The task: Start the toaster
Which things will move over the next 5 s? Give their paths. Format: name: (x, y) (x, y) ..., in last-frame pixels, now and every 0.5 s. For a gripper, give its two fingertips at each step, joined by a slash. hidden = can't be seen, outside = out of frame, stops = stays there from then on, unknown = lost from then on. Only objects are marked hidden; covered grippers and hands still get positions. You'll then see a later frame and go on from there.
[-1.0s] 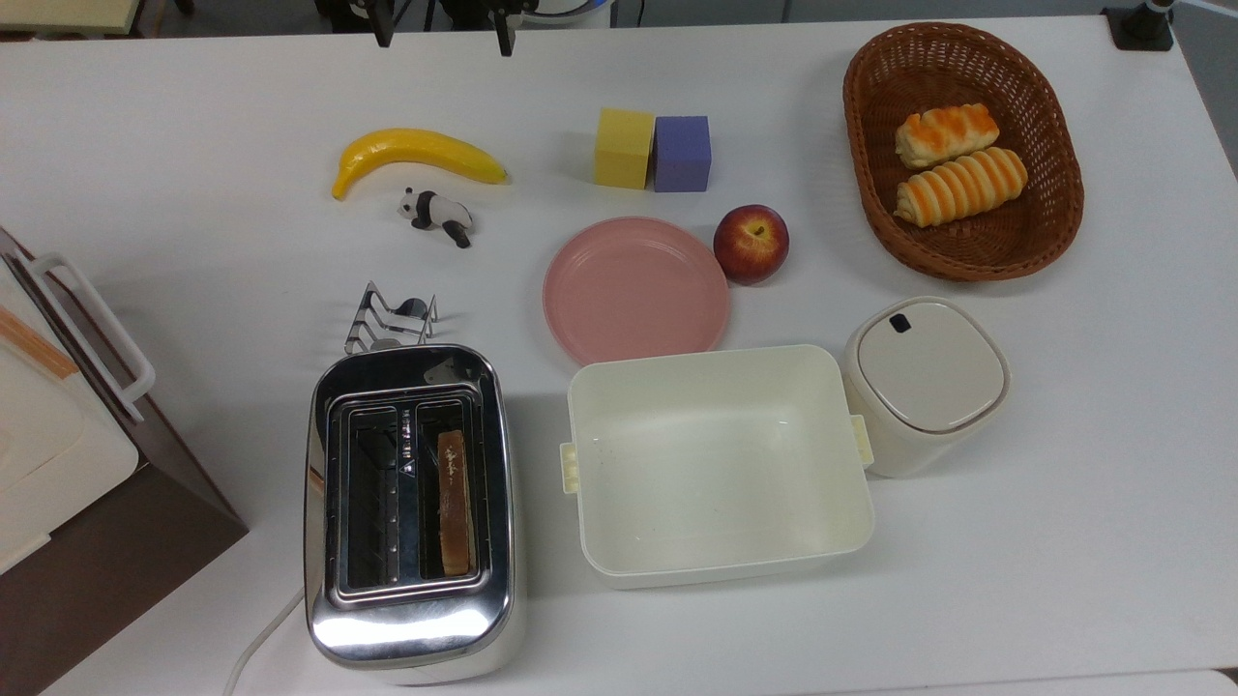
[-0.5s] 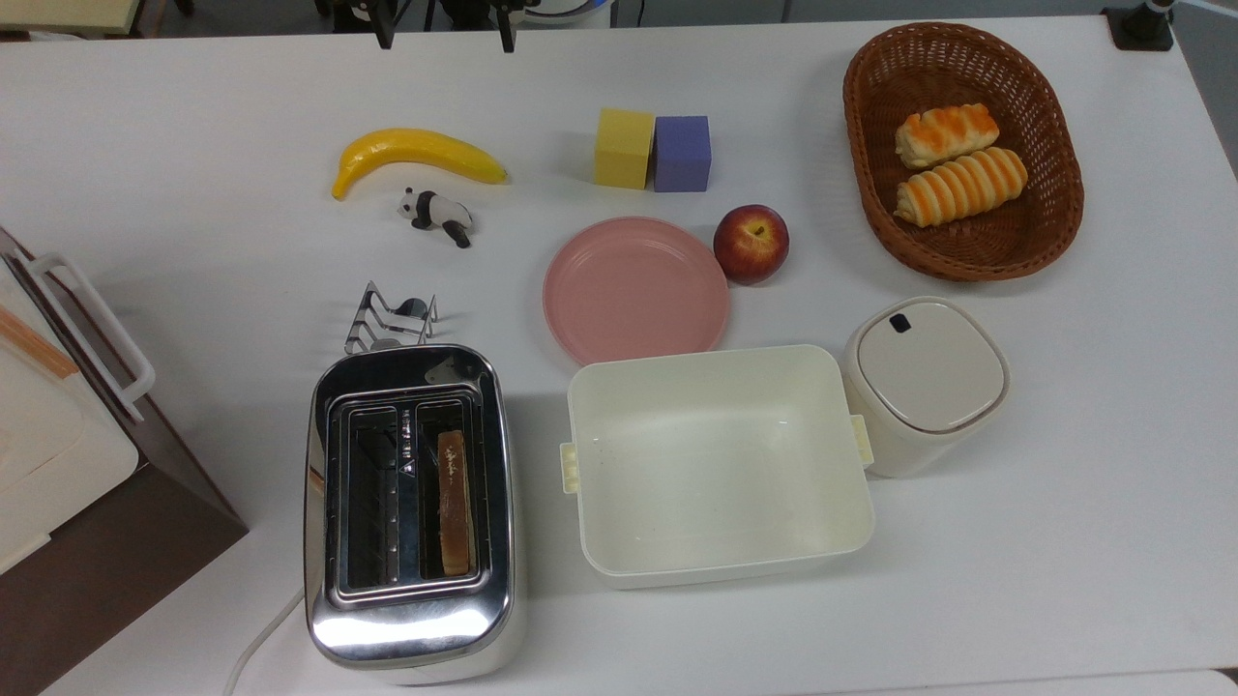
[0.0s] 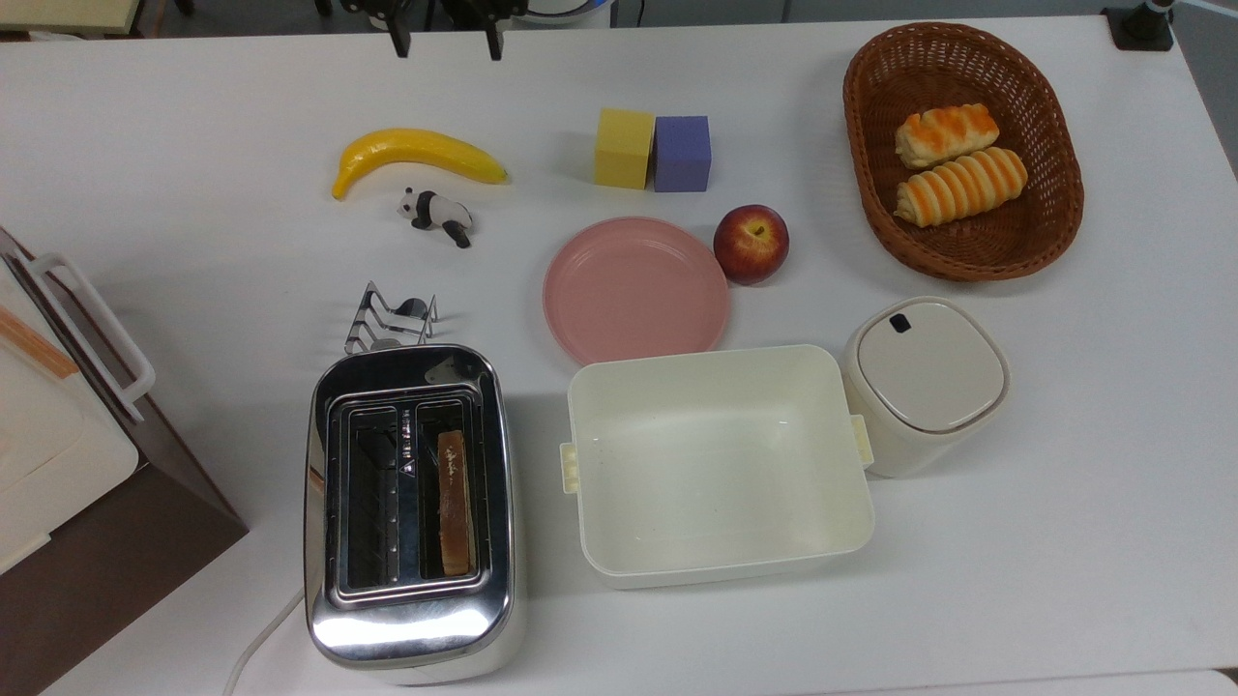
gripper: (408, 52)/(492, 54) (440, 94)/(441, 94) (375, 272)/(376, 272) (369, 322)/(370, 323) (376, 343)/(377, 343) (384, 359)/(384, 359) (389, 372)/(390, 372) (390, 382)/(391, 382) (388, 387)/(388, 387) (344, 372)/(410, 378) (325, 210)/(435, 222)

